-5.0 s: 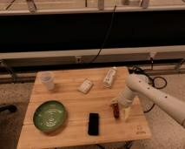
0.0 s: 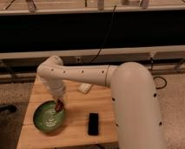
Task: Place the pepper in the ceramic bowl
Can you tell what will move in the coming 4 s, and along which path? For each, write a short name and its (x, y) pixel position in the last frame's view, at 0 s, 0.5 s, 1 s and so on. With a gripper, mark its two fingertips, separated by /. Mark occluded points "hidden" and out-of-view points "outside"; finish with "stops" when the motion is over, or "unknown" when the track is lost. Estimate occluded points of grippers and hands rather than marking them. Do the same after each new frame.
dark red pepper: (59, 105) (59, 105) (59, 105) (59, 105) (59, 105) (56, 108) (54, 112) (52, 114) (51, 115)
robot's right gripper: (62, 106)/(59, 105) (60, 105)/(59, 105) (59, 105)/(58, 104) (60, 104)/(57, 104) (67, 104)/(52, 104) (62, 109)/(53, 109) (61, 112)/(50, 112) (64, 114)/(43, 114) (64, 114)/(43, 114)

